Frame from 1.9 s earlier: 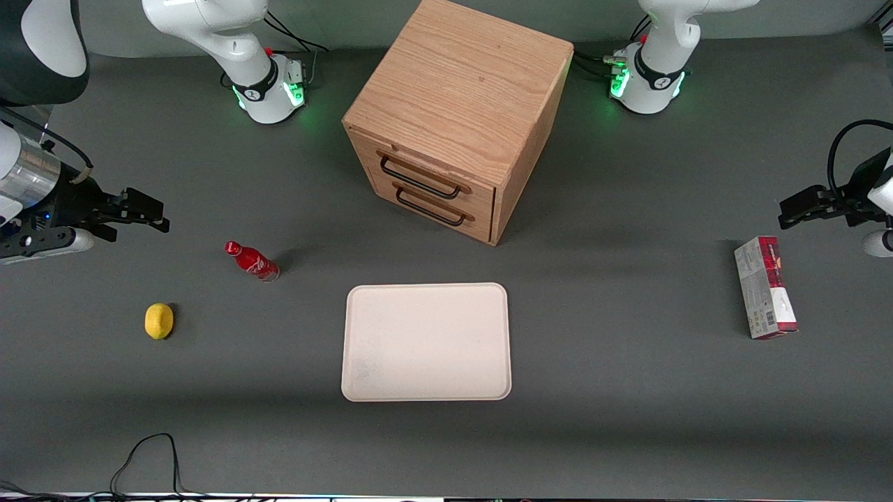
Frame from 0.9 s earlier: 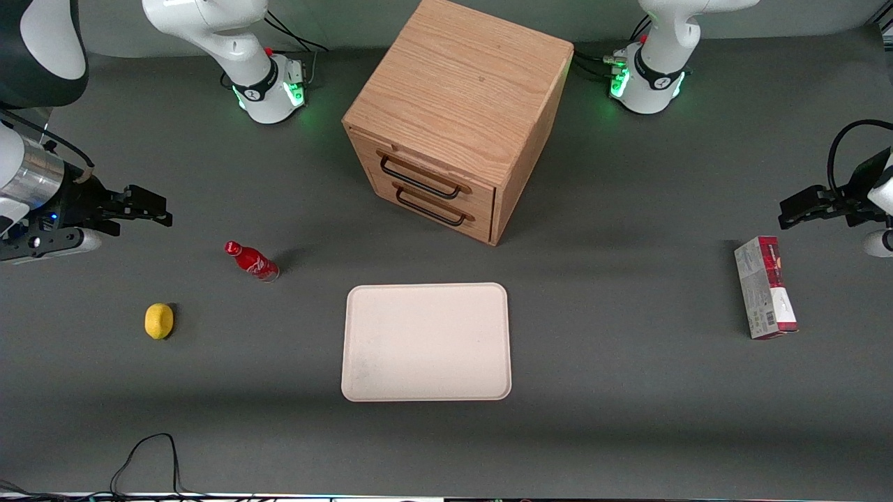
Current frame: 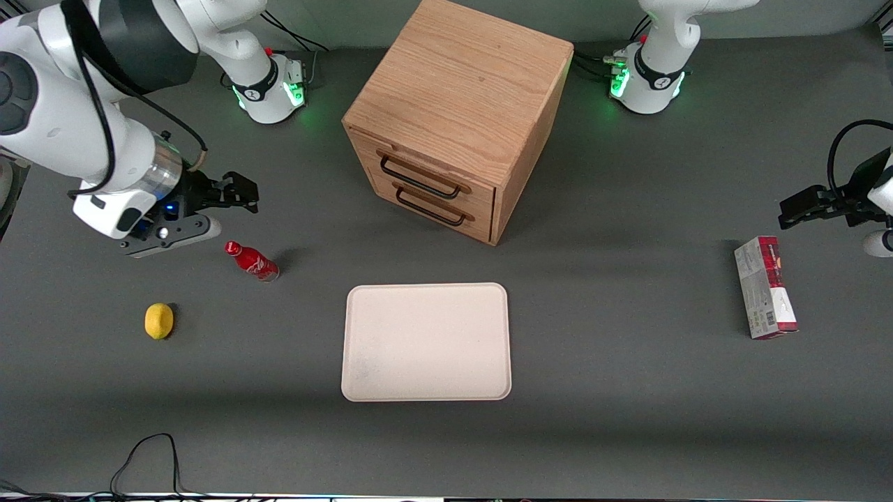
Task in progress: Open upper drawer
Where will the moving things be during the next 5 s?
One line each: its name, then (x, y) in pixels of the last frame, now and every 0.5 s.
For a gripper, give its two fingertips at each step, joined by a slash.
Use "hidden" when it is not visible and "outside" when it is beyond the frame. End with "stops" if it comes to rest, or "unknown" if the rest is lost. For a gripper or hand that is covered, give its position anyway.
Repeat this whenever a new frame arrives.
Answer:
gripper: (204, 222)/(254, 208) (285, 214)/(332, 192) (334, 213)/(375, 188) (356, 215)/(393, 185) (376, 212)/(410, 181) (384, 215)/(414, 181) (388, 217)/(415, 181) (393, 216)/(419, 181) (396, 218)/(421, 182) (393, 228)/(414, 192) (391, 234)/(412, 197)

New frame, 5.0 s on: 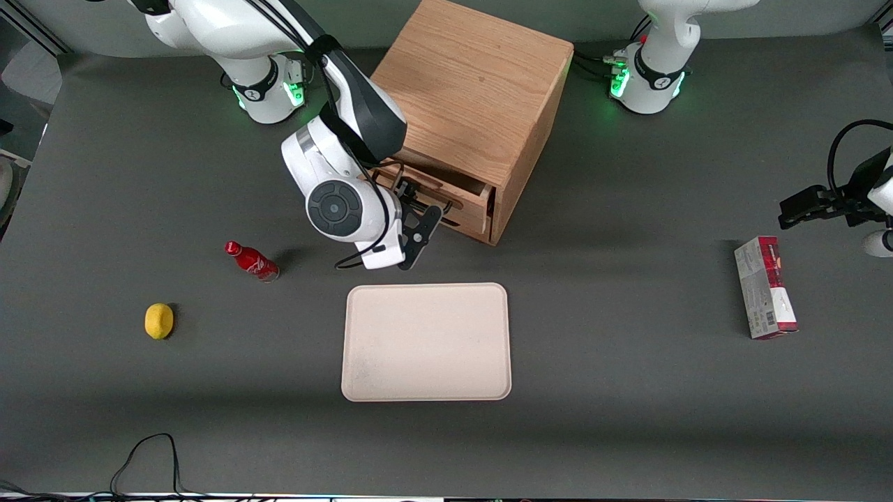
wooden upper drawer with black handle: (445, 132) (442, 139) (438, 145) (436, 150) (433, 155) (430, 160) (425, 170) (420, 179) (416, 187) (411, 196) (406, 205)
gripper: (391, 234)/(412, 197) (390, 237)/(411, 201) (385, 242)/(406, 206) (381, 246)/(403, 209) (379, 249)/(402, 213) (372, 259)/(395, 223) (366, 269)/(389, 233) (360, 278)/(383, 242) (351, 285)/(376, 250) (344, 293)/(369, 257) (334, 300)/(359, 265)

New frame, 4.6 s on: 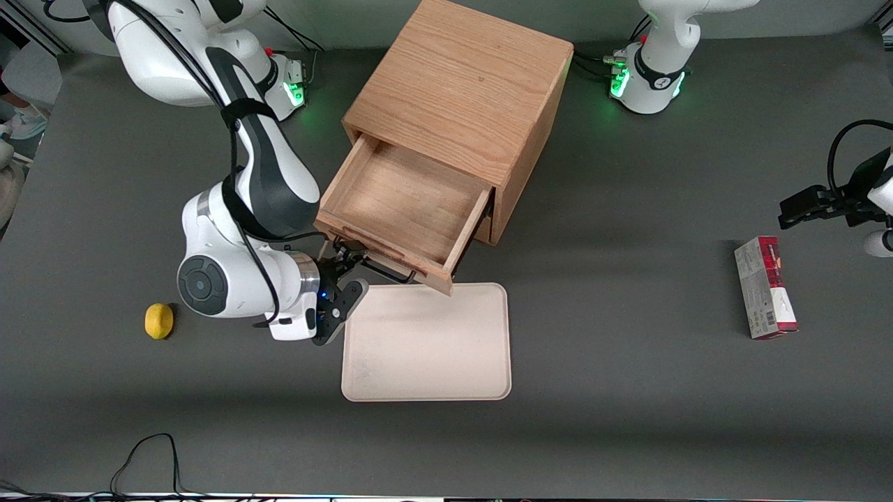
wooden upper drawer with black handle: (410, 198) (405, 207) (400, 217) (396, 225) stops
gripper: (342, 295)/(367, 260) (331, 301)/(357, 267) (327, 309)/(354, 275) (310, 321)/(339, 287) (290, 336)/(322, 306) (233, 340)/(270, 311) (168, 302)/(212, 279) (134, 258)/(180, 240) (113, 236)/(163, 220) (121, 229)/(172, 212) (116, 199)/(167, 183)

